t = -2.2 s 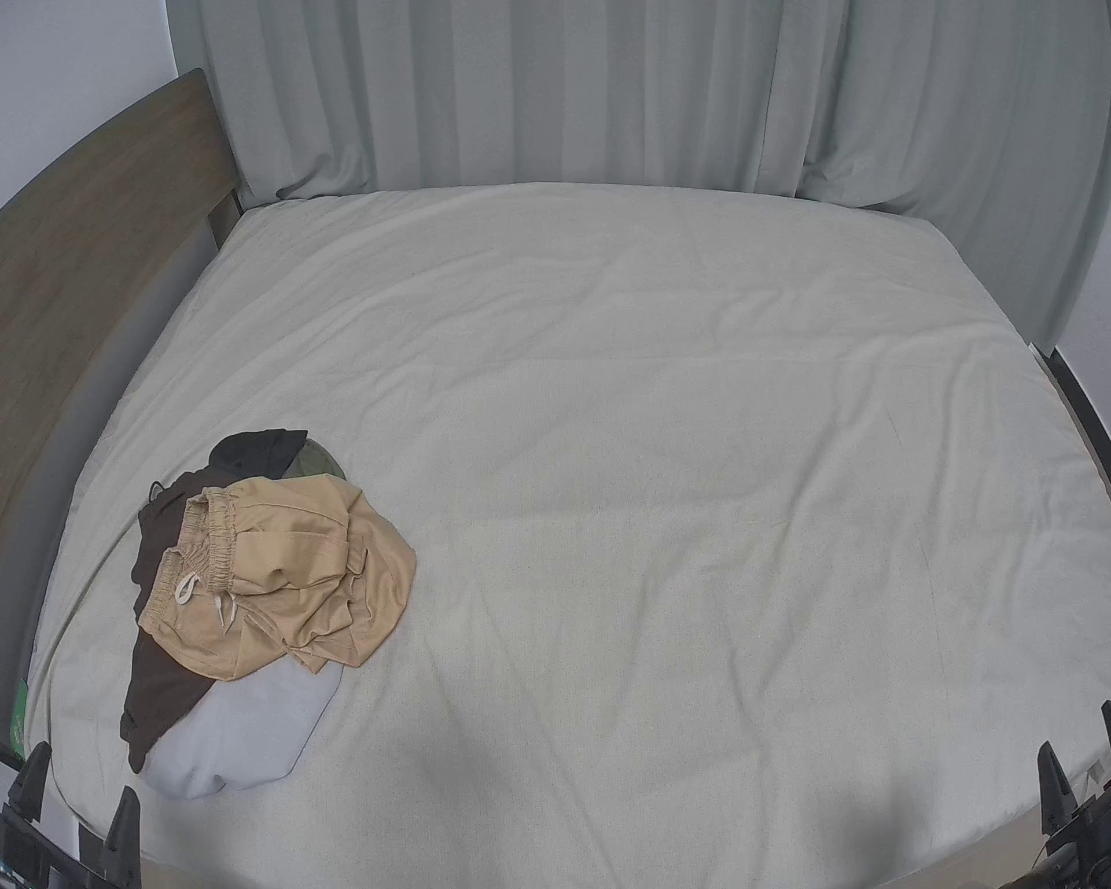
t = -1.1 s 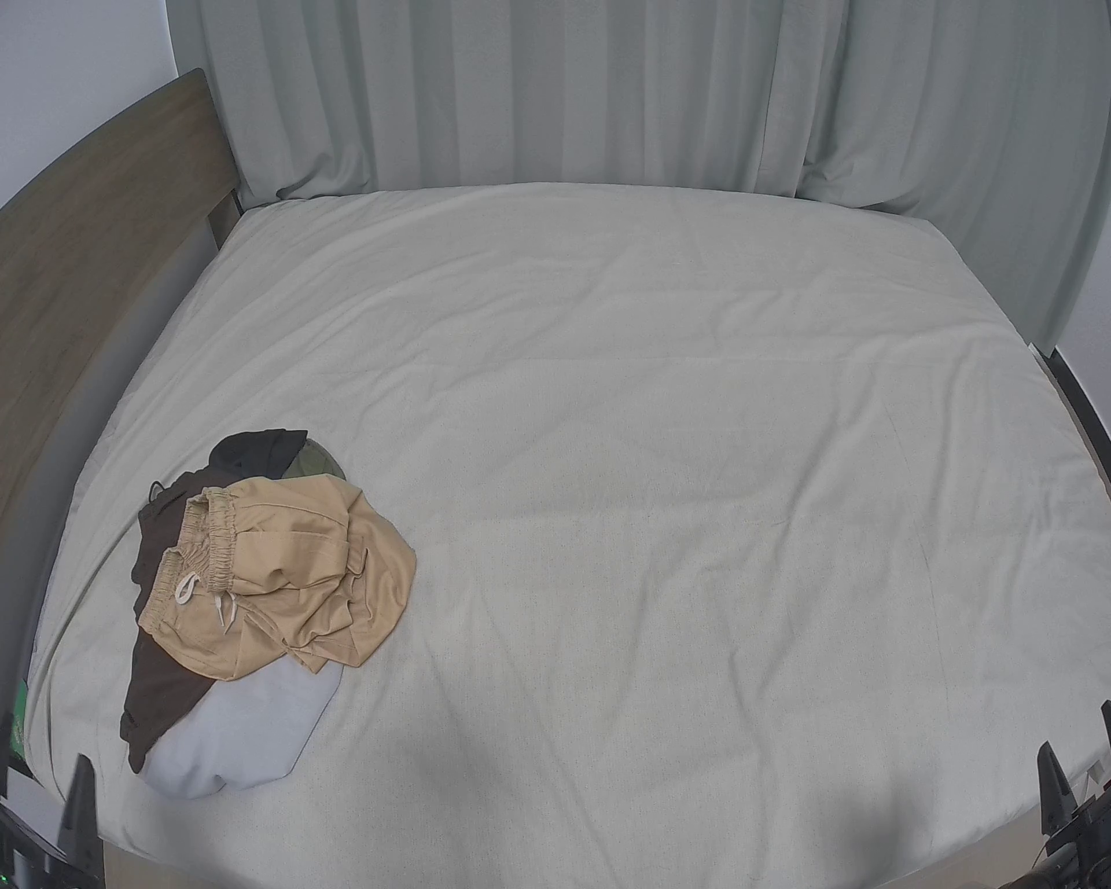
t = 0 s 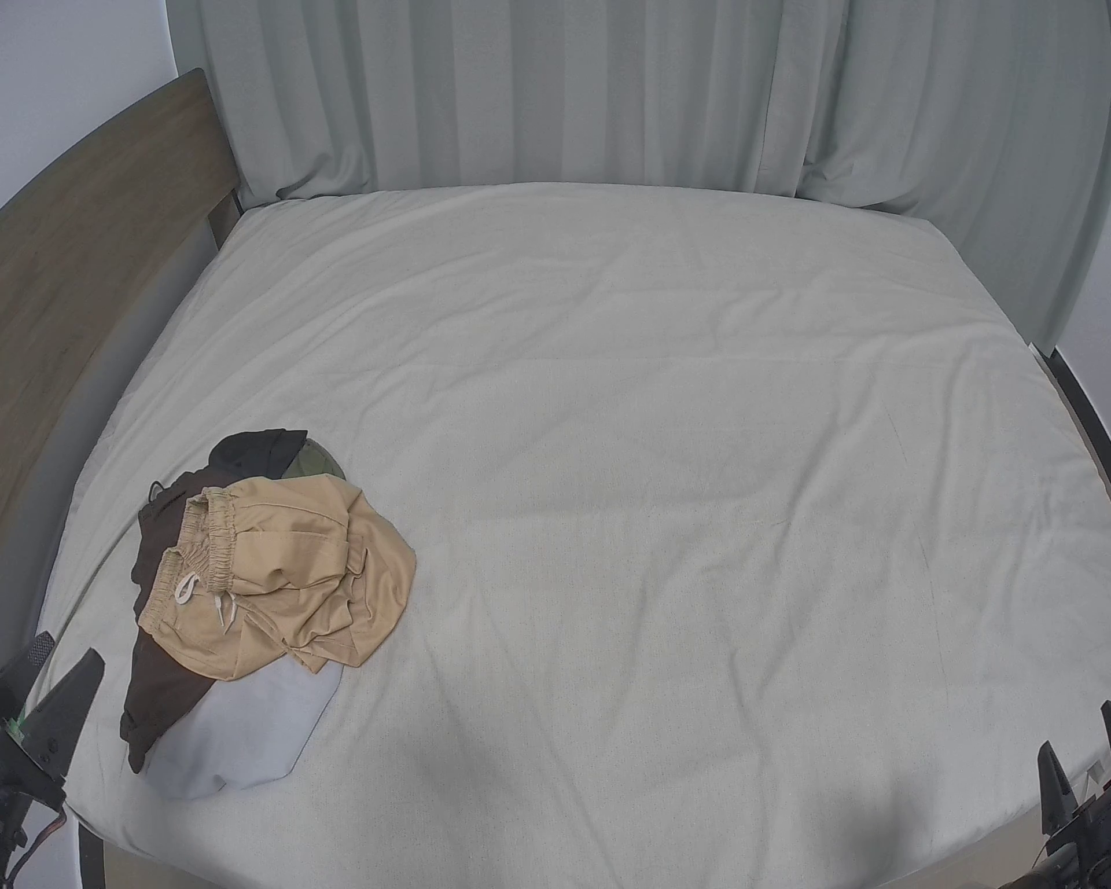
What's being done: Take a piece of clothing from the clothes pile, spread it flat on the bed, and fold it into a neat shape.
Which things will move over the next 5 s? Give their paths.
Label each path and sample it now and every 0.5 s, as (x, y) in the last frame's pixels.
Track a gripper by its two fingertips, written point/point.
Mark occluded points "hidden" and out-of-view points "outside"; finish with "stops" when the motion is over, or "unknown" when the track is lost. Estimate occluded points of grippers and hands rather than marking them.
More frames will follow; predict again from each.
robot's left gripper: (52, 638)/(97, 657) (87, 600)/(133, 612) (144, 591)/(195, 598) (152, 569)/(195, 565) (154, 553)/(188, 543) (168, 537)/(203, 524) (181, 536)/(215, 519) (197, 533)/(233, 516) (223, 530)/(261, 515) (232, 529)/(271, 516) (241, 530)/(274, 519)

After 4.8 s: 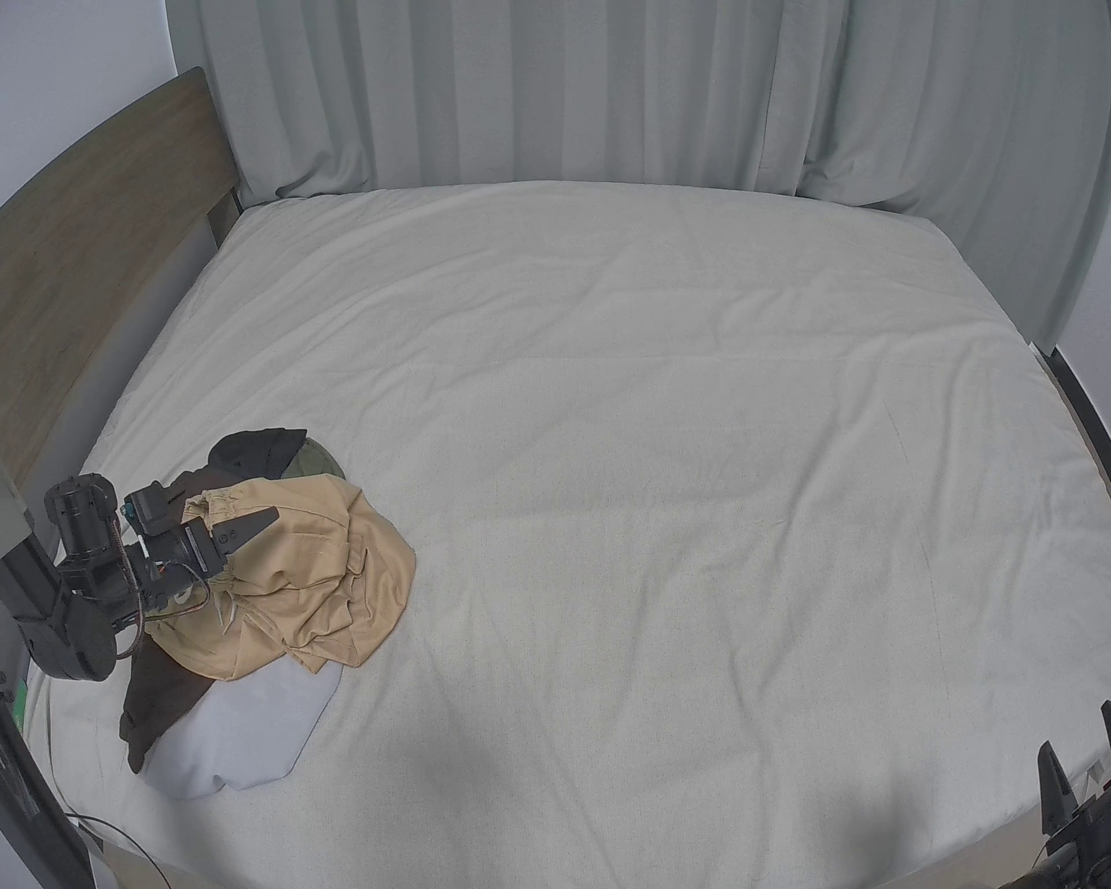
tan drawstring shorts: (283, 575) (284, 577) (285, 580) (287, 581) (289, 578) (291, 567) (293, 558) (299, 550) (323, 547) (375, 568) (434, 595)
robot's left gripper: (237, 529)/(276, 516) (255, 534)/(257, 533) (257, 540)/(259, 539) (262, 526)/(264, 525) (259, 520)/(262, 519) (237, 448)/(239, 445) (238, 432)/(239, 429) (246, 387)/(247, 382) (246, 316)/(246, 310) (251, 332)/(251, 326) (344, 400)/(345, 395)

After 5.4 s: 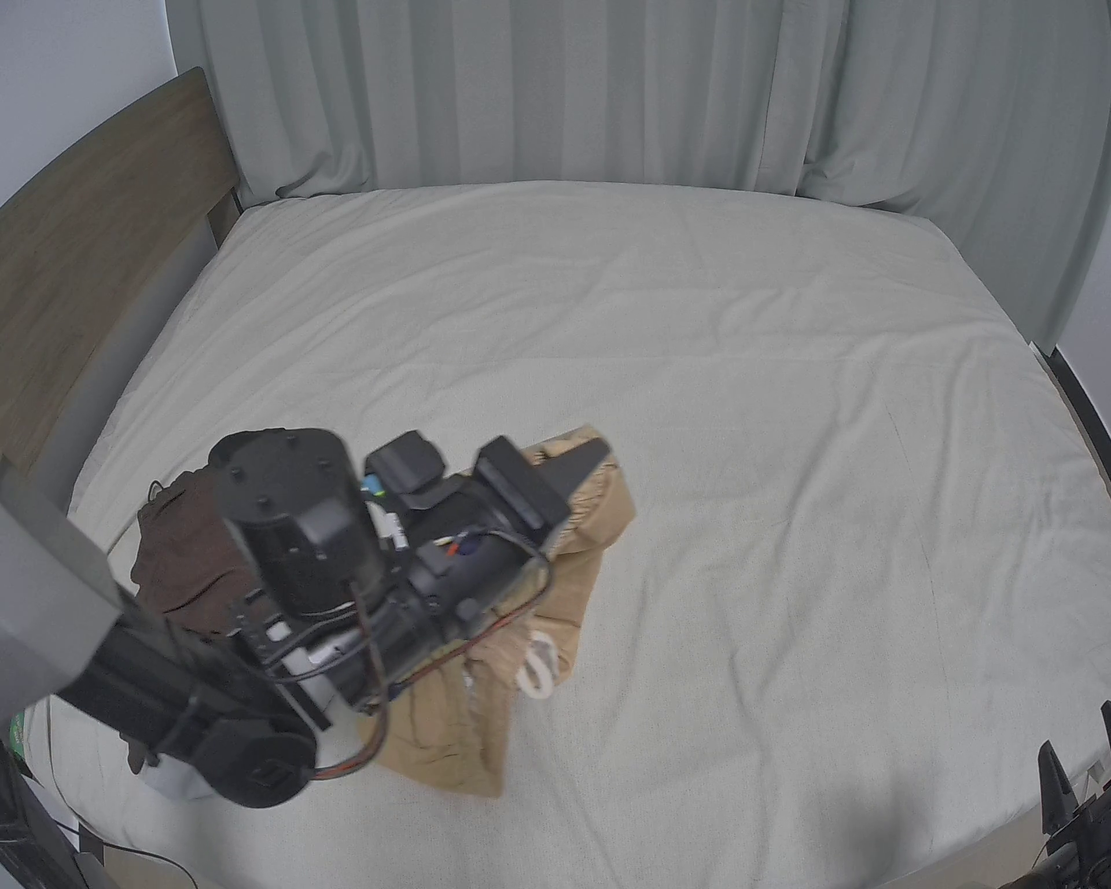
tan drawstring shorts: (481, 616) (617, 578) (753, 540) (643, 598) (616, 611) (605, 614) (601, 620) stops
robot's left gripper: (603, 454)/(606, 449) (911, 312)/(914, 304) (691, 297)/(693, 290) (526, 470)/(528, 467) (447, 495)/(450, 493) (397, 517)/(401, 517) (375, 536)/(378, 536) (397, 551)/(401, 552) stops
robot's right gripper: (1047, 743)/(1105, 703) (1047, 742)/(1105, 703) (1047, 742)/(1105, 703) (1047, 742)/(1105, 703) (1047, 743)/(1105, 703) (1047, 743)/(1105, 703) (1047, 743)/(1105, 703) (1047, 742)/(1107, 701) (1096, 682)/outside (1065, 673)/outside (1024, 685)/(1077, 623)

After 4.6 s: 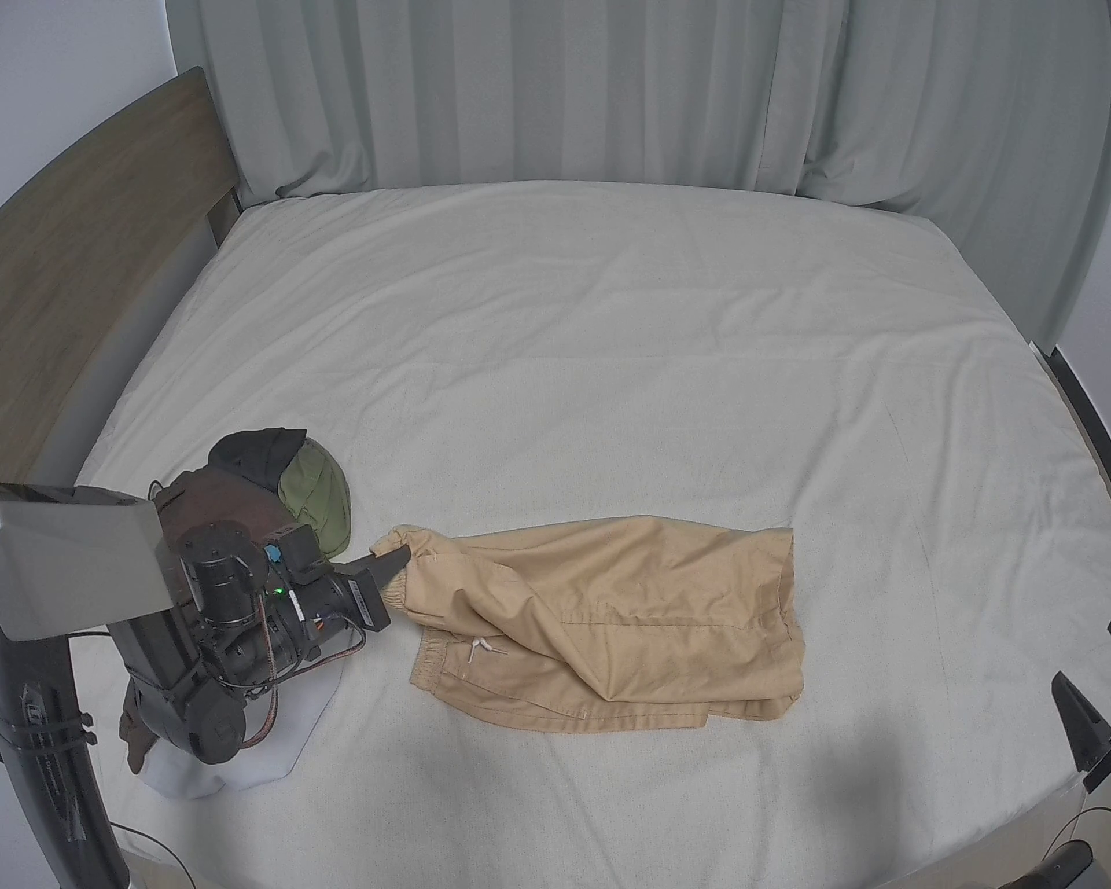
robot's right gripper: (1059, 673)/outside (1014, 688)/(1068, 624) (971, 691)/(1022, 624) (947, 631)/(975, 582) (926, 544)/(944, 527) (851, 521)/(876, 524) (804, 531)/(837, 542) (778, 558)/(817, 571) (754, 586)/(797, 599) (735, 600)/(780, 611) (753, 611)/(756, 612)

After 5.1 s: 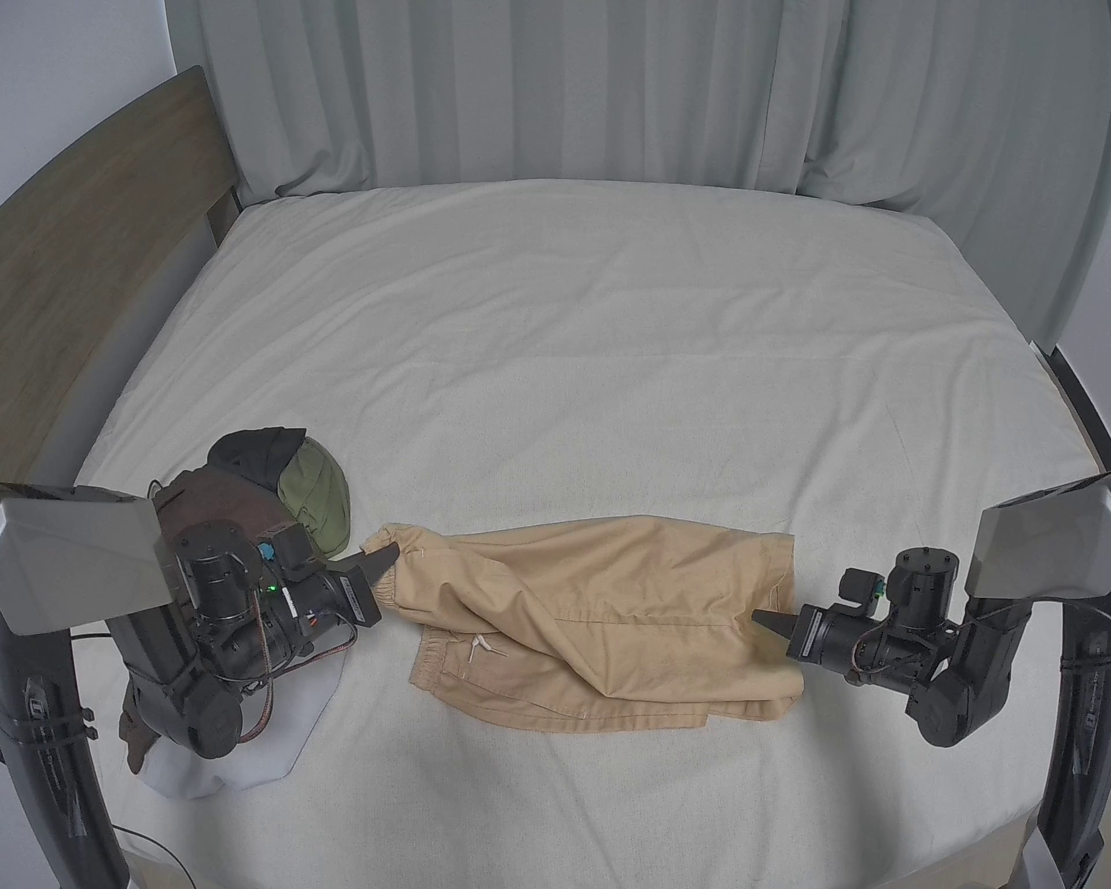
tan drawstring shorts: (601, 625) (601, 625) (600, 625) (599, 625) (599, 625) (599, 625) (599, 625) (599, 625) (590, 614) (579, 600) (568, 586)
robot's left gripper: (394, 550)/(397, 551) (387, 545)/(391, 545) (387, 546)/(390, 546) (389, 546)/(392, 547) (390, 547)/(393, 547) (388, 545)/(391, 545) (387, 545)/(391, 545) (387, 546)/(391, 546) (388, 547)/(392, 548) (377, 503)/(381, 503) (354, 453)/(357, 453)
robot's right gripper: (756, 610)/(758, 611) (769, 615)/(771, 615) (775, 612)/(776, 612) (732, 624)/(765, 624) (712, 627)/(748, 626) (723, 629)/(731, 628) (727, 623)/(731, 623) (712, 619)/(749, 617) (731, 614)/(733, 614) (735, 560)/(737, 560) (749, 508)/(751, 507)

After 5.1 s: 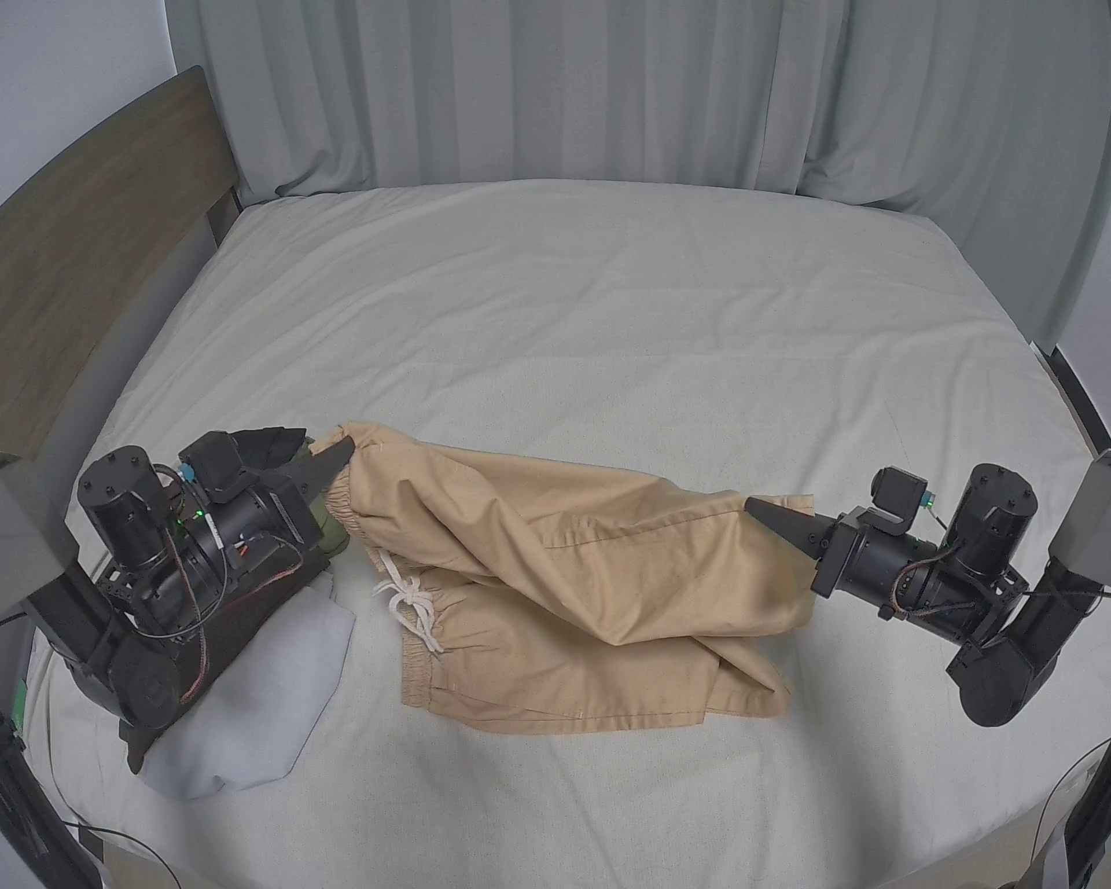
tan drawstring shorts: (566, 583) (569, 580) (573, 577) (575, 573) (577, 569) (578, 564) (580, 559) stops
robot's left gripper: (345, 445)/(349, 446) (325, 432)/(328, 432) (349, 444)/(352, 444) (357, 458)/(360, 459) (355, 458)/(358, 459) (350, 453)/(354, 454) (343, 447)/(346, 447) (331, 437)/(335, 438) stops
robot's right gripper: (750, 501)/(752, 500) (754, 478)/(756, 478) (770, 465)/(772, 465) (784, 454)/(786, 454) (793, 443)/(794, 443) (813, 428)/(814, 428) (822, 427)/(823, 427) (831, 425)/(832, 425) stops

